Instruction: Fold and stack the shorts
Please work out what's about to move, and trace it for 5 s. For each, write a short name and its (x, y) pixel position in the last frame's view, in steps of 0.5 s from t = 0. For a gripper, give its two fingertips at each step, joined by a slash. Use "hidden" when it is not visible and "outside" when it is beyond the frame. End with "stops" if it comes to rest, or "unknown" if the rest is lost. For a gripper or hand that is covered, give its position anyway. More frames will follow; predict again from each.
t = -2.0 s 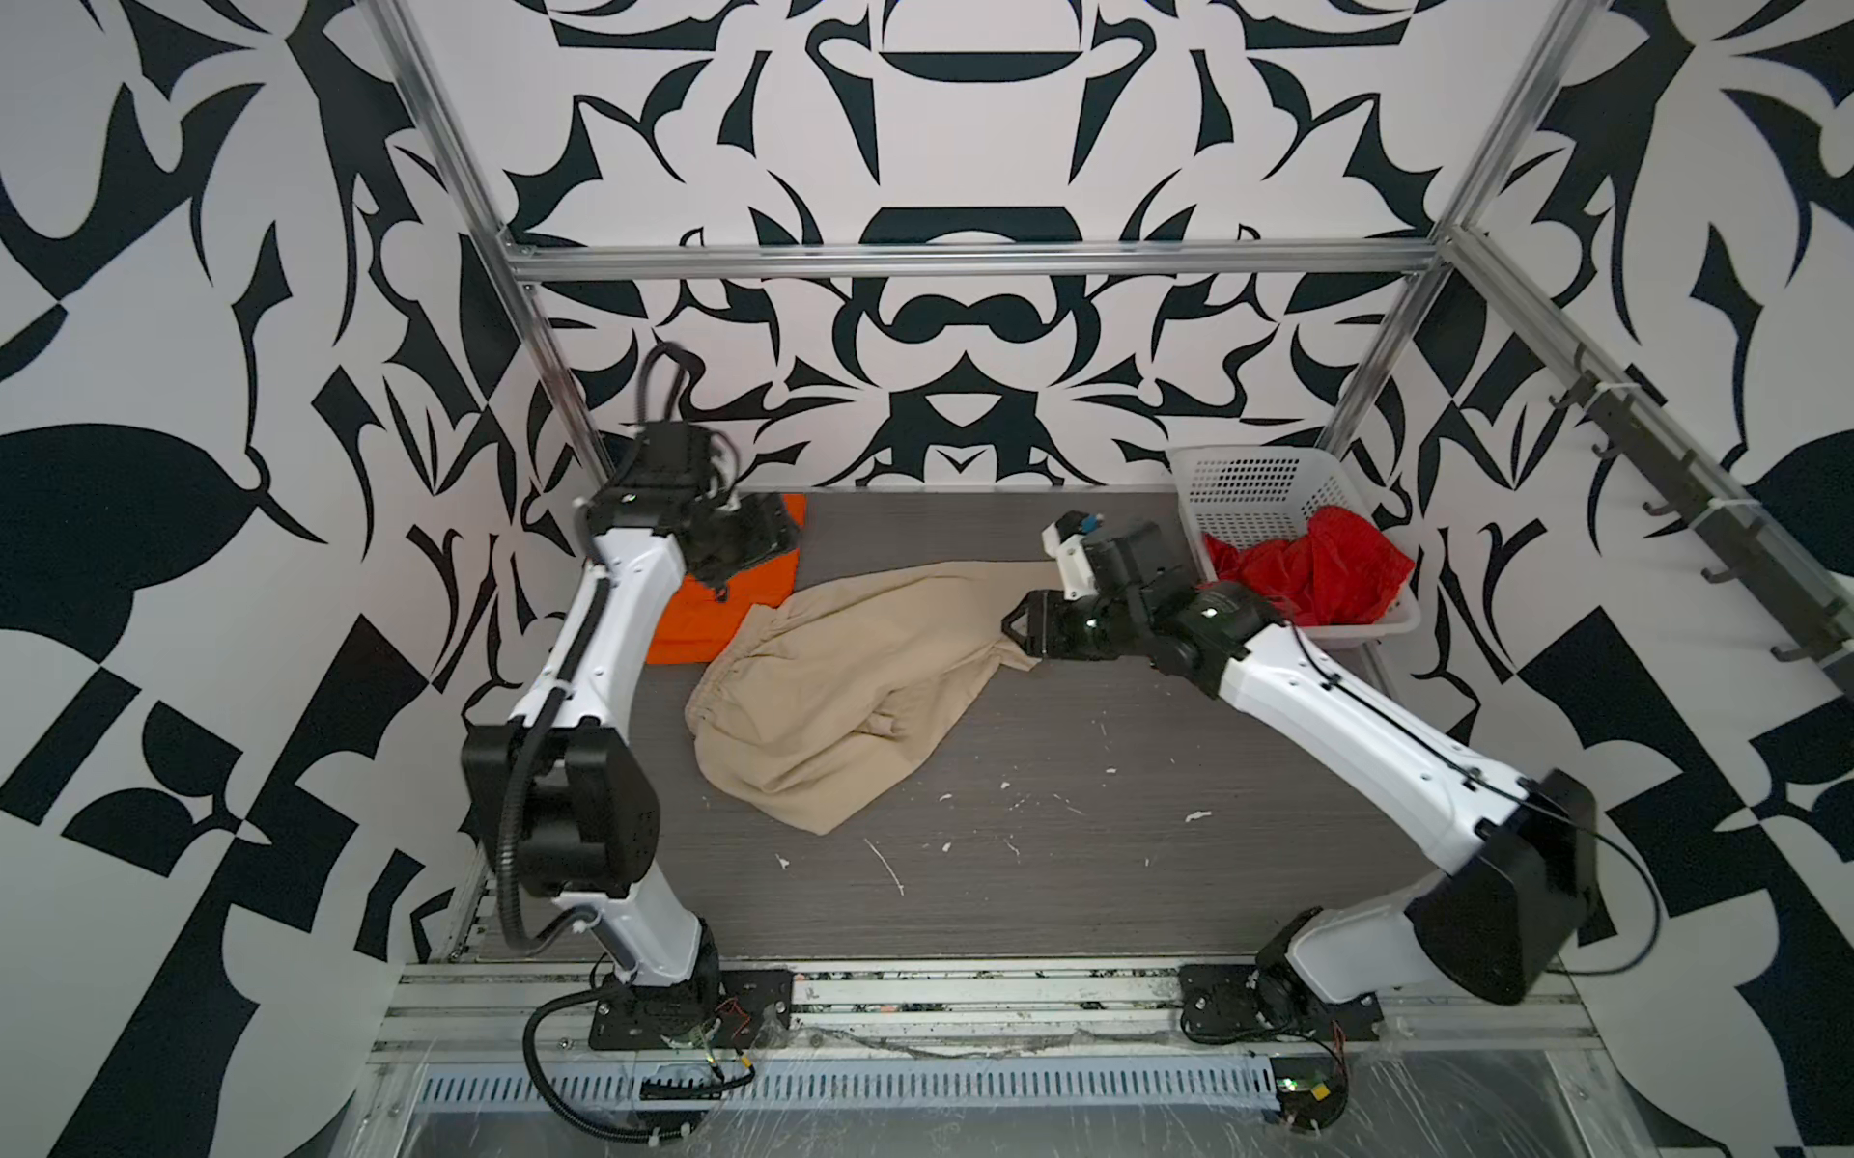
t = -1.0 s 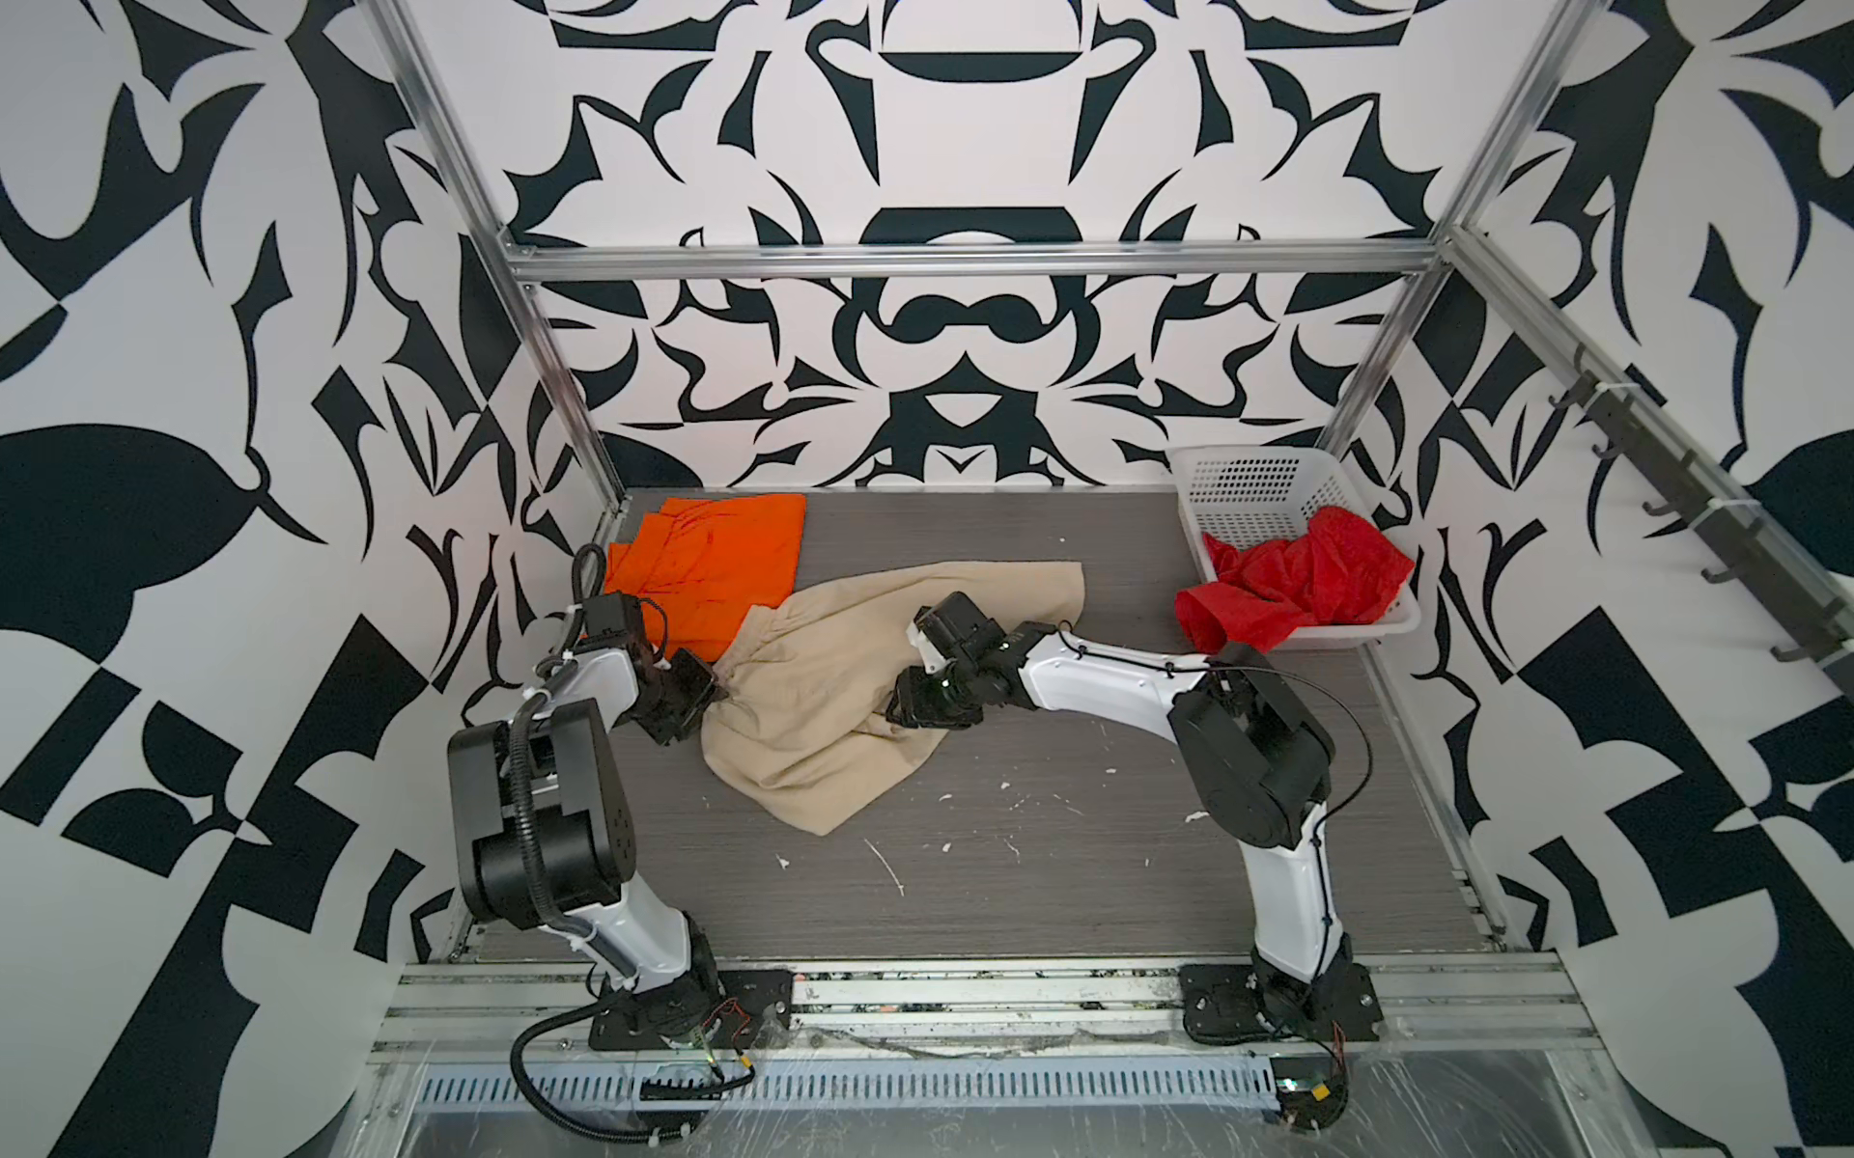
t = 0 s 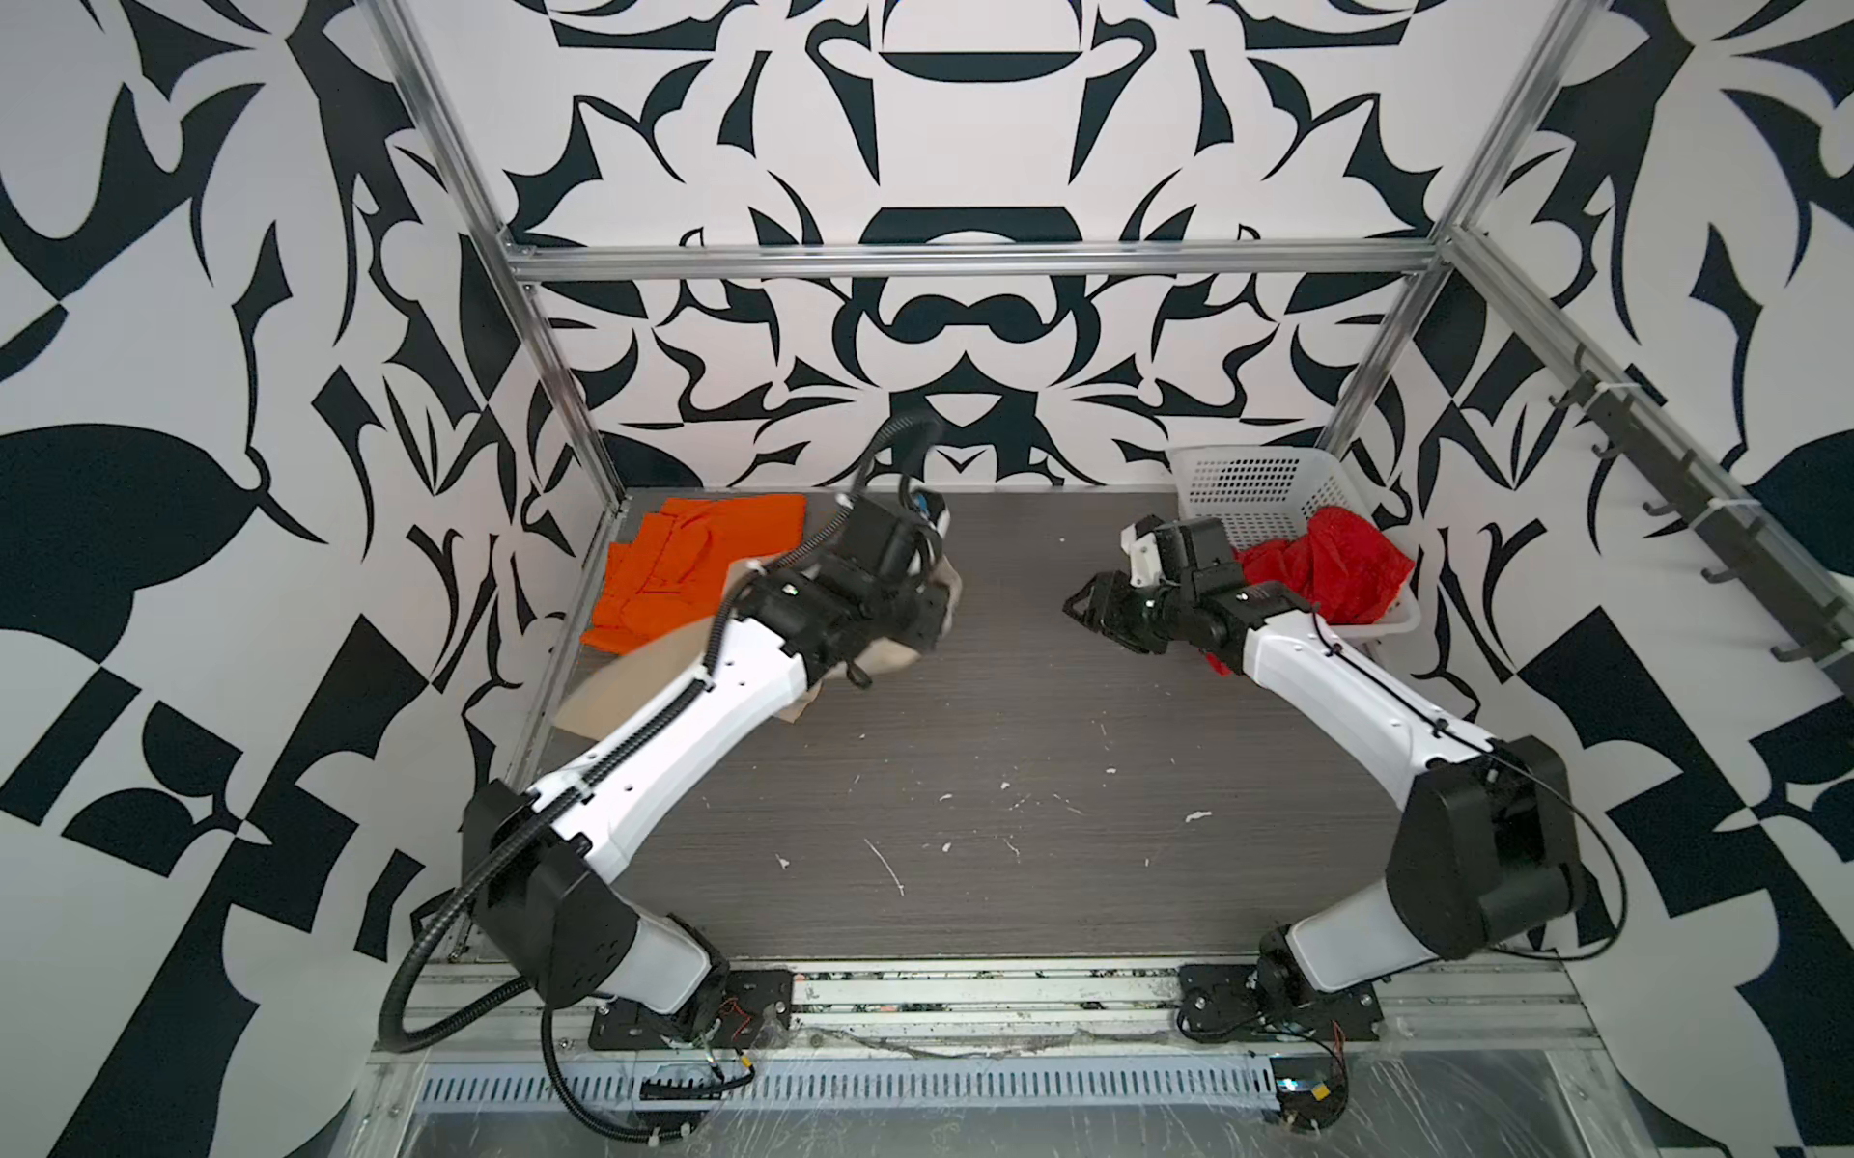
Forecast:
beige drawstring shorts: (782, 643) (813, 686) (817, 692) (816, 696) (814, 703) (817, 703) (818, 703) (843, 701) (946, 701) stops
robot's left gripper: (909, 589)/(941, 601) (827, 640)/(882, 635) (869, 676)/(920, 667) (910, 687)/(948, 682) (980, 764)/(1013, 770) (916, 739)/(961, 737) (858, 743)/(904, 723) (813, 724)/(865, 696) (745, 789)/(785, 740) (729, 785)/(747, 745) (740, 762)/(757, 729)
robot's right gripper: (1063, 607)/(1089, 621) (1038, 680)/(1080, 691) (978, 715)/(1017, 724) (991, 737)/(1015, 744) (999, 727)/(1028, 737) (1007, 771)/(1042, 786) (953, 766)/(983, 790) (993, 718)/(994, 719) (1093, 741)/(1095, 742) stops

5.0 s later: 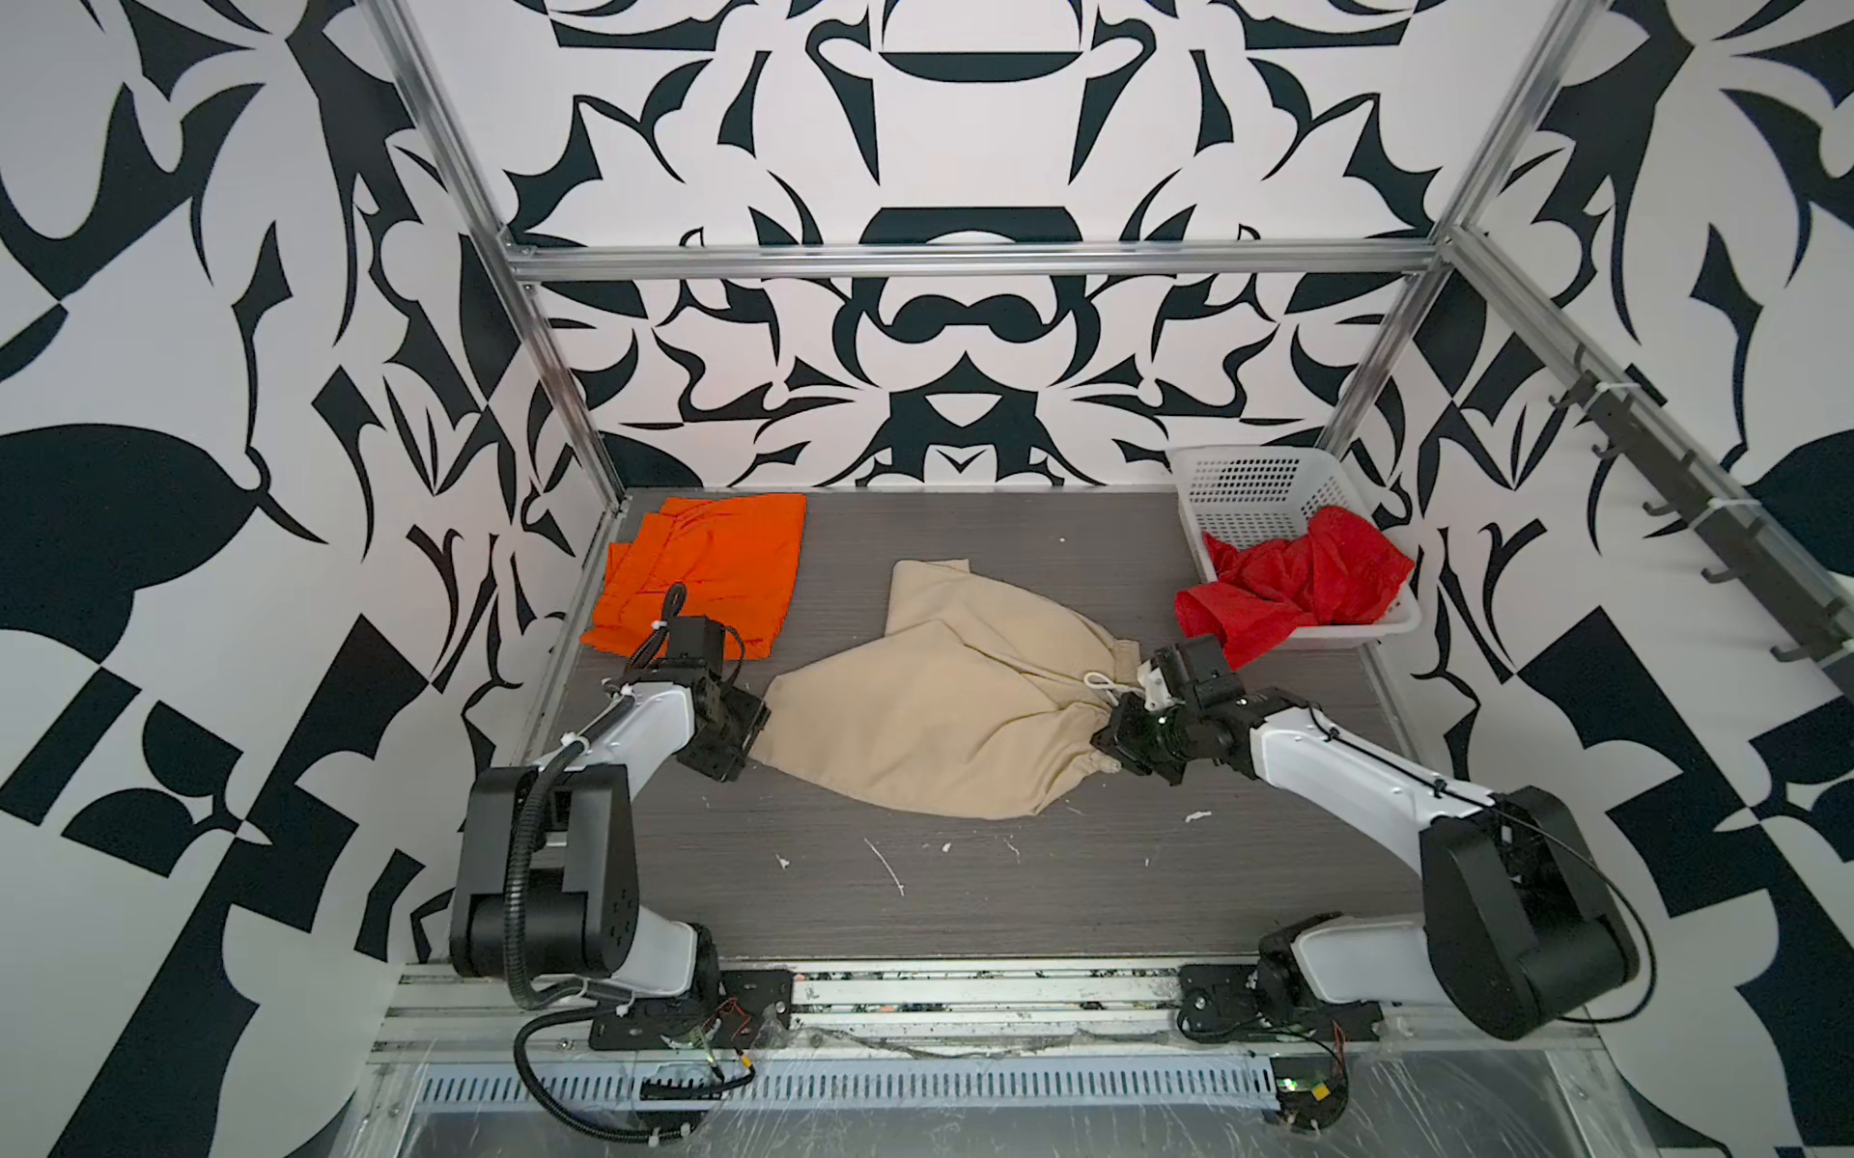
beige drawstring shorts: (953, 701) (953, 698) (933, 599) (962, 541) (962, 559) (941, 463) (949, 648) (965, 718) (967, 719) (997, 742) (1008, 750)
robot's left gripper: (741, 762)/(758, 729) (749, 738)/(750, 737) (636, 558)/(637, 557) (531, 474)/(533, 473) (659, 416)/(660, 415) (656, 426)/(658, 426) (718, 726)/(719, 725) (718, 775)/(746, 740) (797, 733)/(821, 709) (785, 800)/(810, 770) (806, 724)/(831, 695)
robot's right gripper: (1094, 749)/(1096, 749) (1094, 741)/(1096, 741) (1104, 554)/(1105, 554) (1193, 460)/(1194, 460) (1072, 402)/(1073, 403) (1104, 442)/(1105, 442) (1101, 733)/(1102, 734) (1147, 760)/(1179, 778) (1071, 782)/(1099, 792) (1142, 824)/(1175, 839) (1018, 606)/(1059, 611)

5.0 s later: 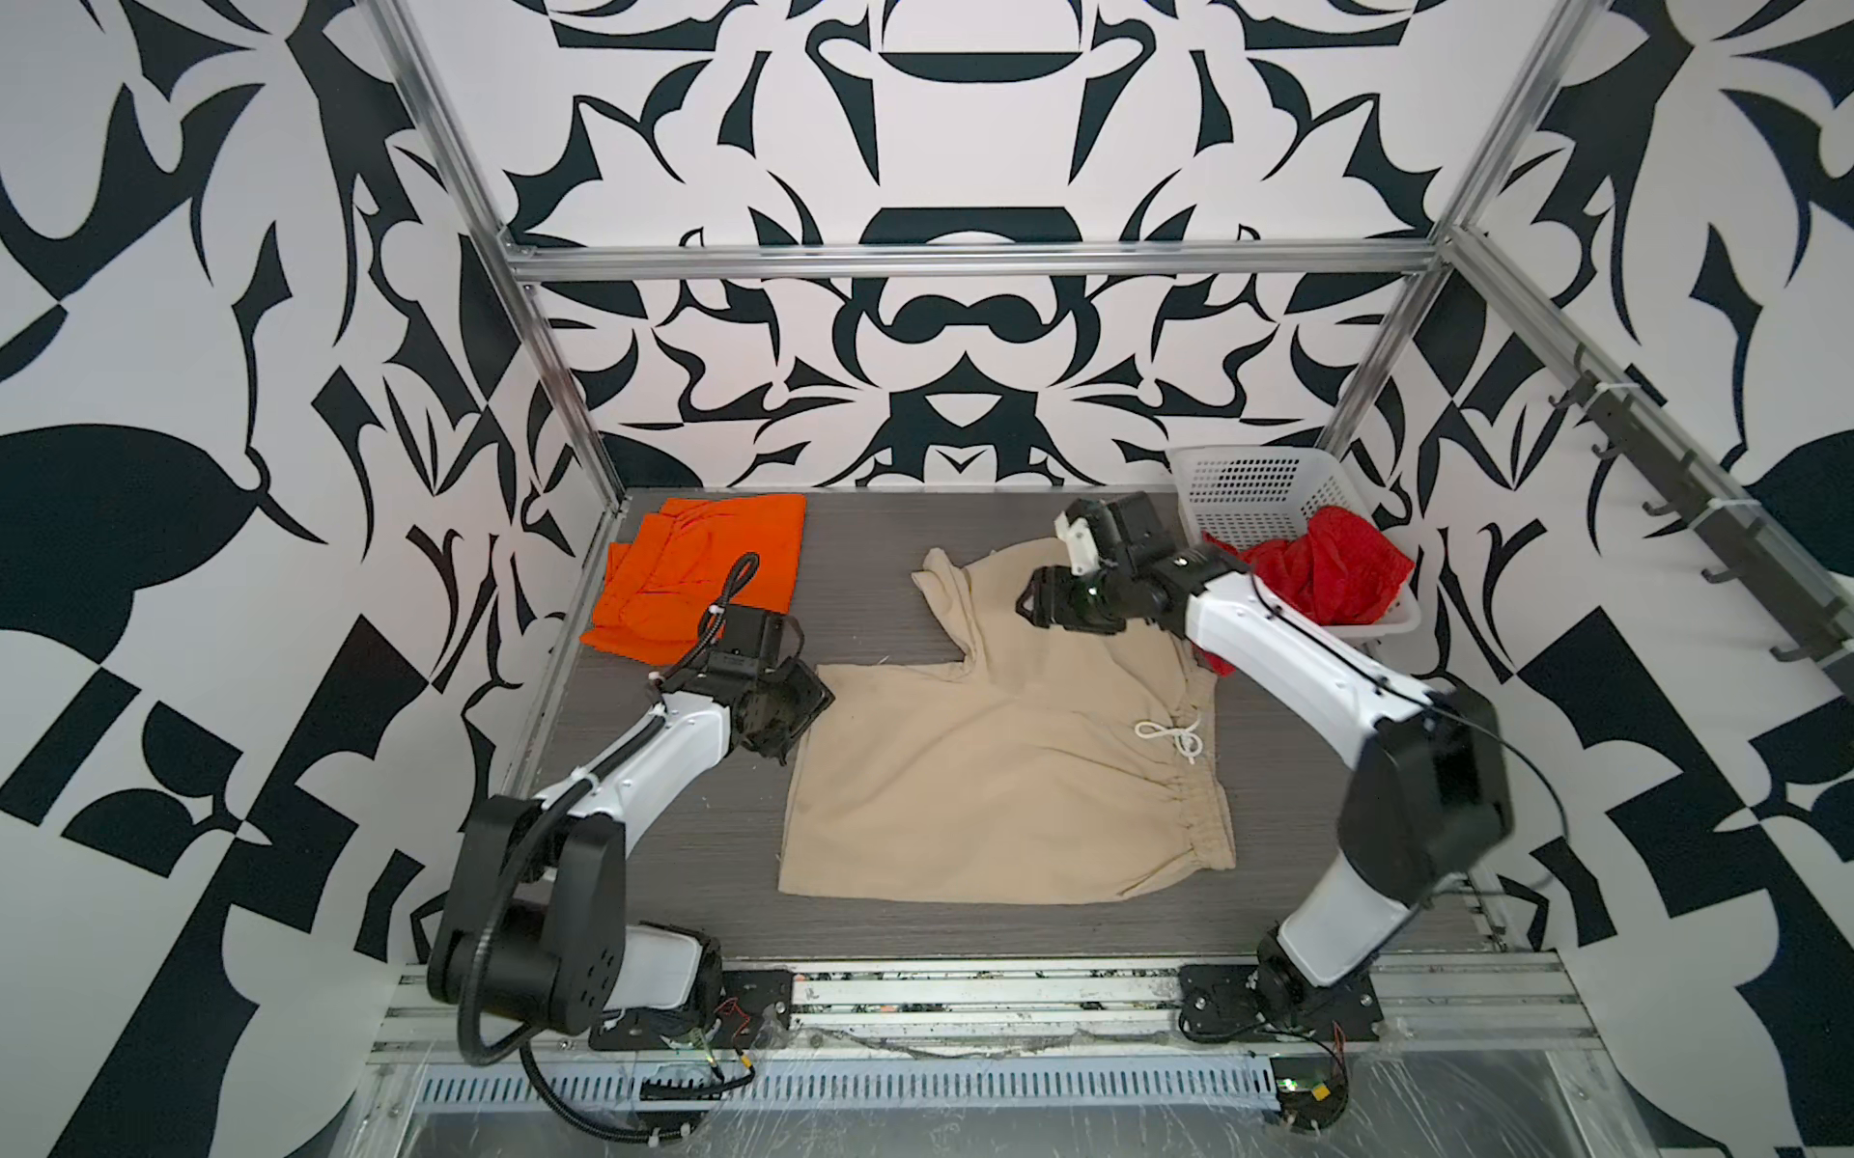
beige drawstring shorts: (1008, 750) (1008, 750) (1008, 750) (1003, 755) (997, 753) (999, 741) (990, 734) (976, 729) stops
robot's left gripper: (806, 724)/(831, 695) (811, 715)/(835, 687) (803, 708)/(827, 679) (796, 707)/(821, 679) (798, 663)/(823, 636) (864, 610)/(881, 593) (863, 630)/(877, 618) (820, 620)/(842, 601) (861, 548)/(880, 533) stops
robot's right gripper: (1018, 606)/(1059, 611) (939, 562)/(973, 563) (933, 574)/(938, 574) (907, 556)/(908, 555) (904, 662)/(924, 646) (1020, 619)/(1051, 622) (1038, 633)/(1070, 638) (1022, 600)/(1056, 602) (1010, 676)/(1044, 677) (1031, 714)/(1066, 719) (1019, 661)/(1056, 667)

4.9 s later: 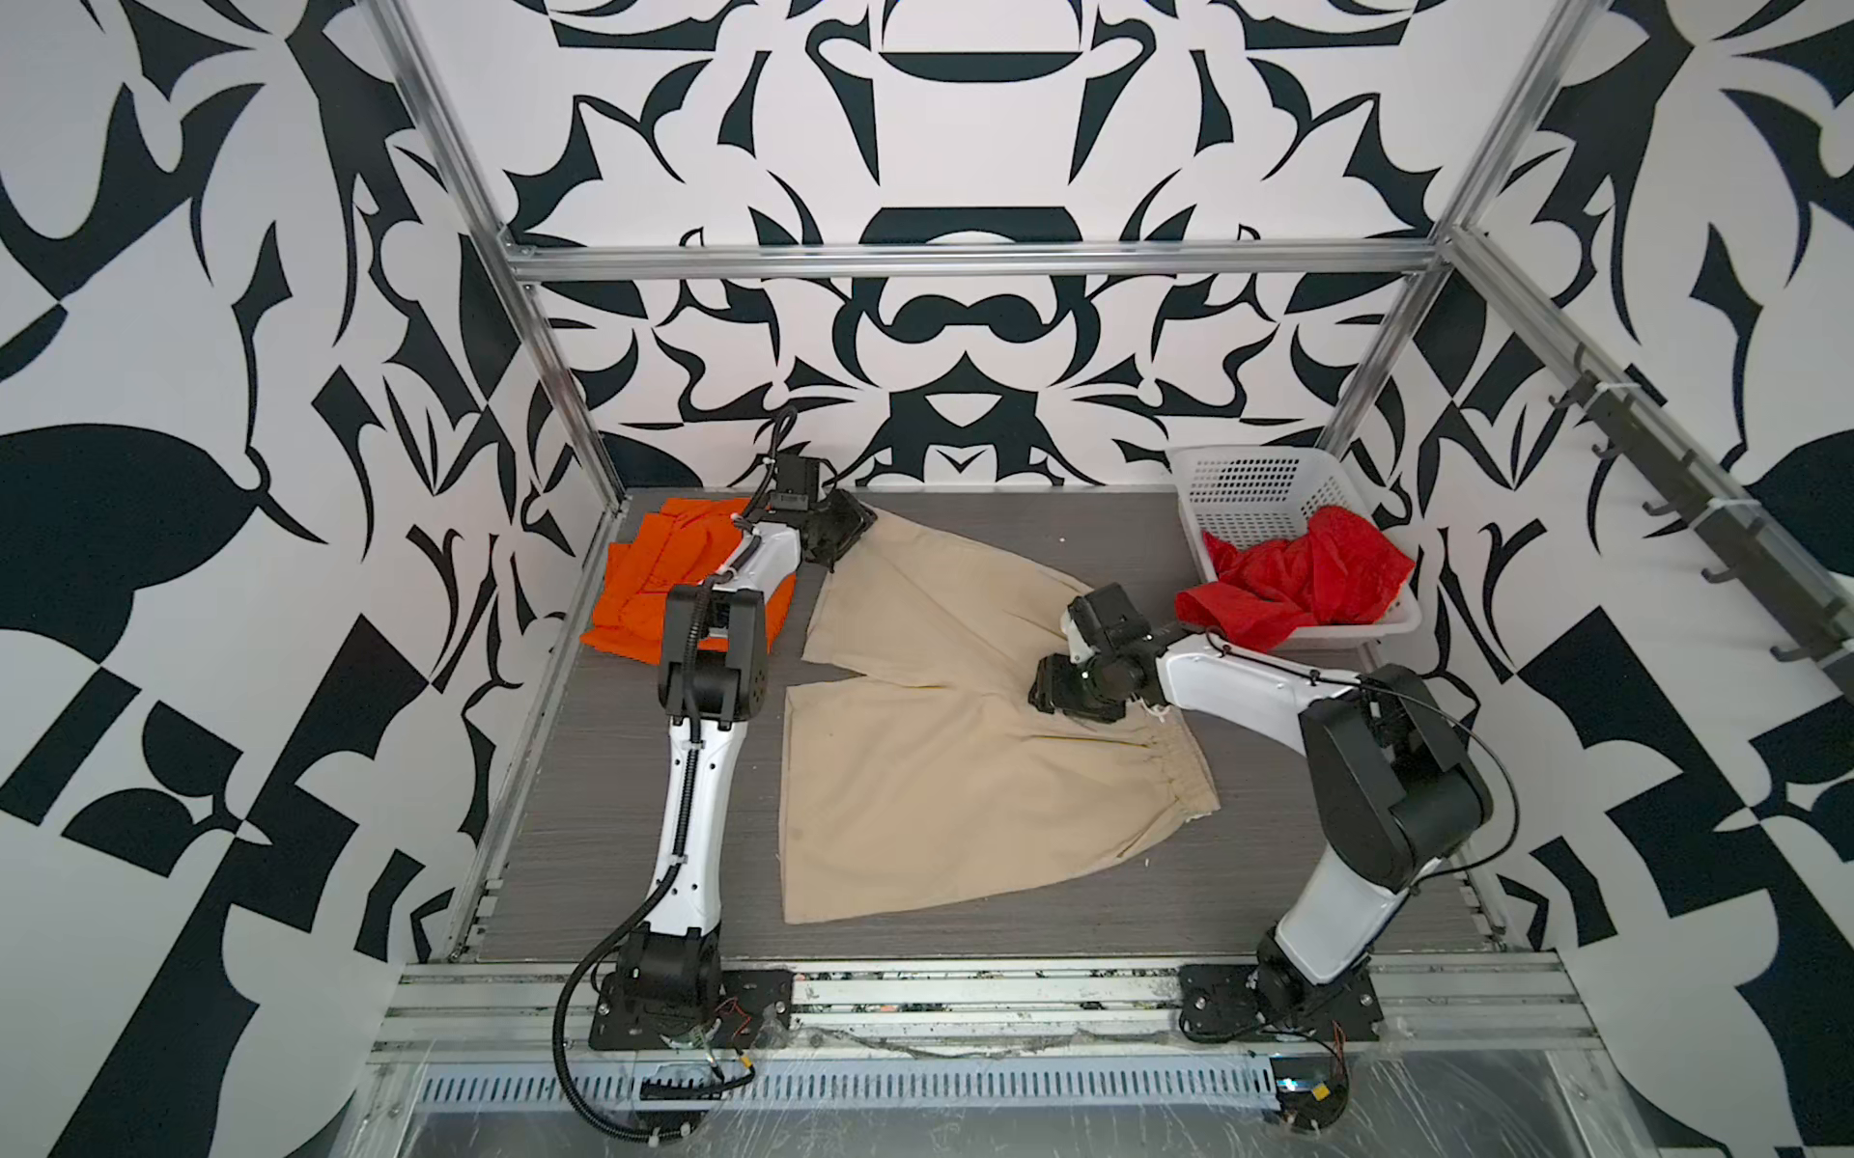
beige drawstring shorts: (973, 730) (973, 730) (976, 726) (974, 712) (973, 703) stops
robot's left gripper: (856, 533)/(873, 515) (856, 548)/(877, 530) (851, 646)/(873, 629) (839, 620)/(862, 605) (831, 588)/(859, 570) (816, 724)/(846, 703) (816, 692)/(846, 675) (804, 684)/(839, 661) (787, 786)/(818, 744) (766, 861)/(786, 818) (768, 879)/(783, 843)
robot's right gripper: (1030, 696)/(1067, 704) (1014, 574)/(1048, 581) (1034, 598)/(1067, 606) (1080, 574)/(1111, 585) (1091, 541)/(1124, 554) (1155, 703)/(1199, 727) (1160, 758)/(1211, 786) (1155, 768)/(1175, 785) (1168, 796)/(1169, 797) stops

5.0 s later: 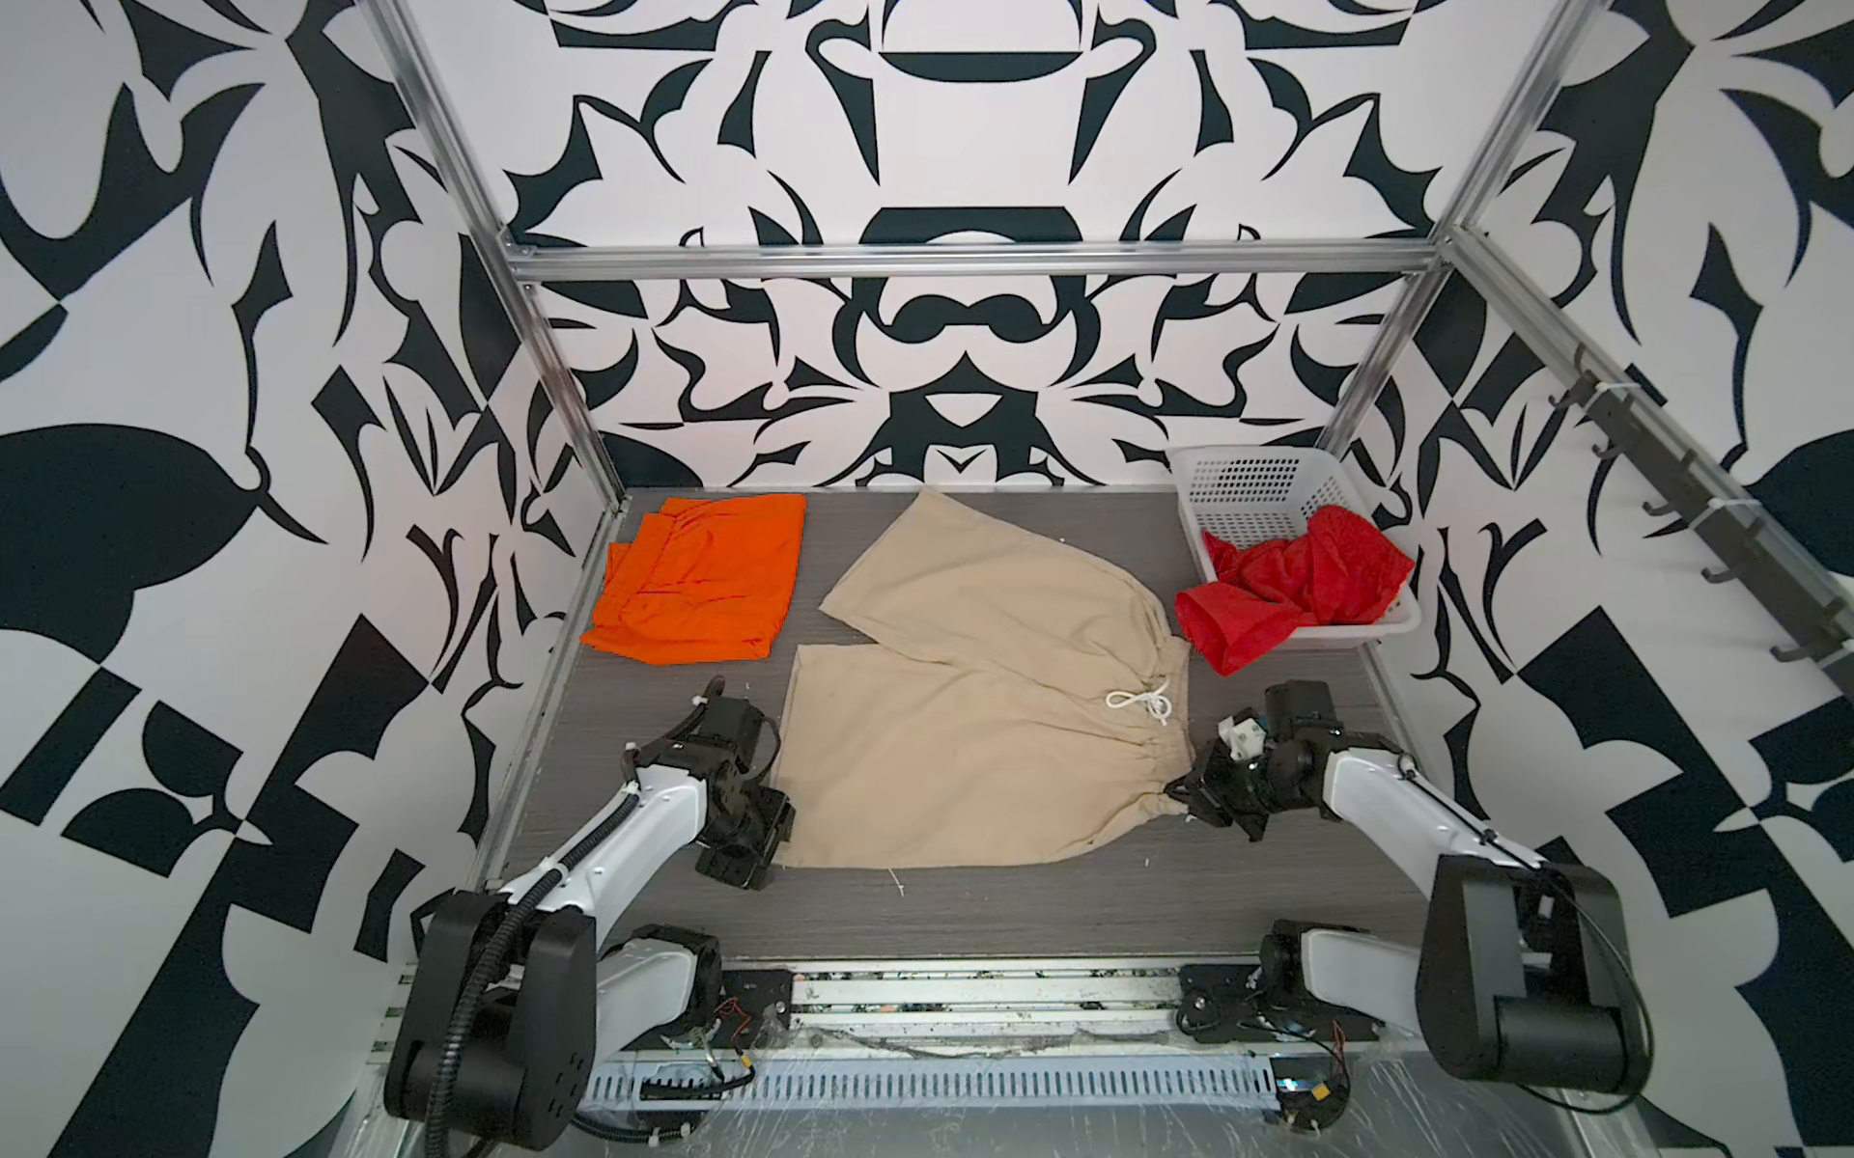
beige drawstring shorts: (979, 698) (986, 702) (991, 699) (991, 665) (989, 636) (988, 631) (990, 626) (991, 621) (994, 620) stops
robot's left gripper: (767, 879)/(784, 842) (773, 852)/(773, 851) (725, 793)/(726, 792) (737, 610)/(739, 609) (766, 519)/(767, 519) (790, 481)/(791, 480) (820, 461)/(821, 461) (837, 434)/(838, 433) (856, 433)/(857, 433) (883, 425)/(884, 425) (902, 431)/(903, 431)
robot's right gripper: (1168, 798)/(1169, 799) (1173, 810)/(1174, 811) (1176, 843)/(1177, 844) (1169, 787)/(1170, 789) (1173, 746)/(1174, 746) stops

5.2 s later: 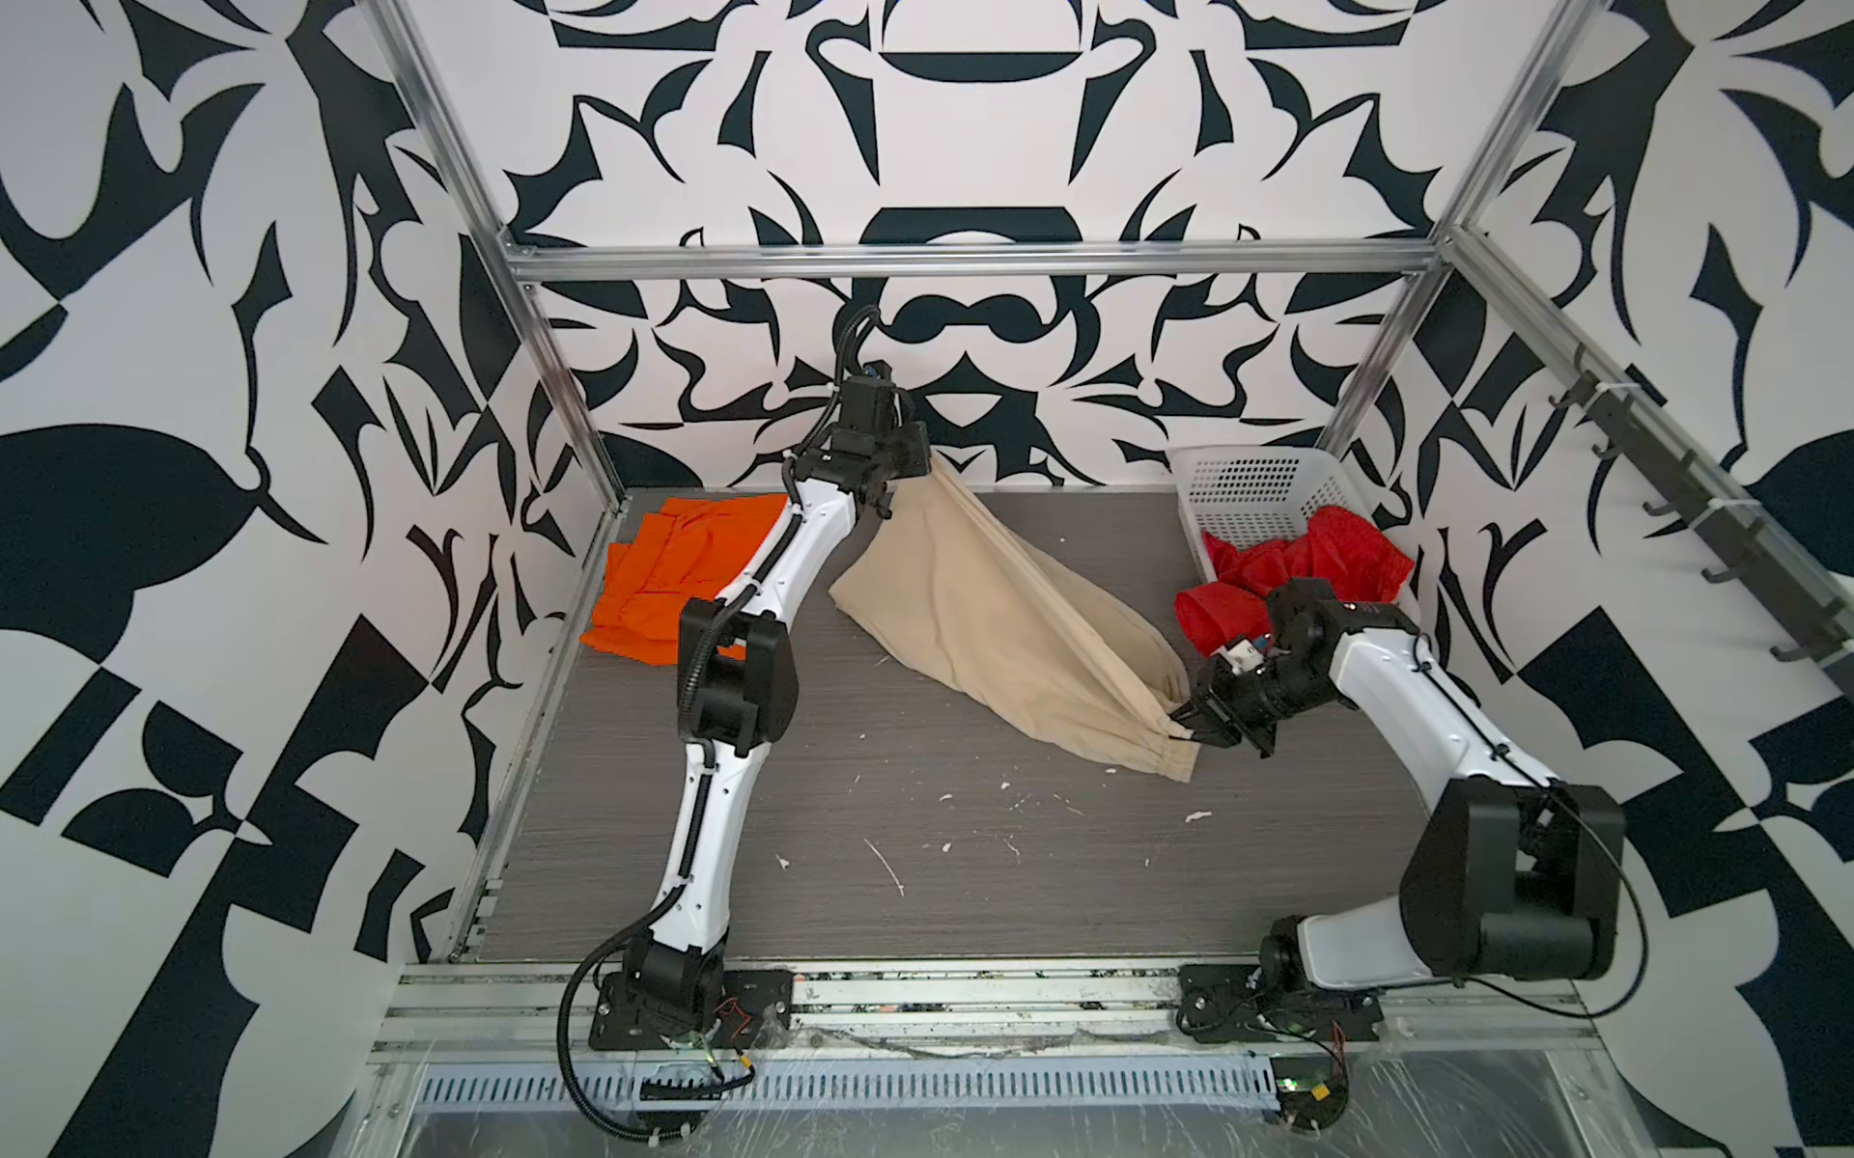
beige drawstring shorts: (1008, 628) (1023, 634) (1025, 640) (1027, 640) (1030, 642) (1030, 647) (1026, 651) (1021, 655) (1016, 667) stops
robot's left gripper: (910, 440)/(911, 440) (932, 467)/(933, 467) (908, 477)/(938, 471) (898, 550)/(926, 541) (887, 619)/(909, 610) (867, 644)/(890, 637) (868, 644)/(891, 636) (893, 599)/(911, 591) (869, 682)/(887, 674) (858, 701)/(877, 693) (857, 701)/(877, 694)
robot's right gripper: (1171, 736)/(1172, 737) (1182, 731)/(1183, 733) (1176, 707)/(1197, 733) (1200, 643)/(1234, 666) (1011, 672)/(1043, 677) (990, 655)/(1019, 661) (1102, 566)/(1130, 576) (1039, 629)/(1081, 622) (1071, 662)/(1114, 654) (1024, 688)/(1058, 642) (1056, 685)/(1080, 647)

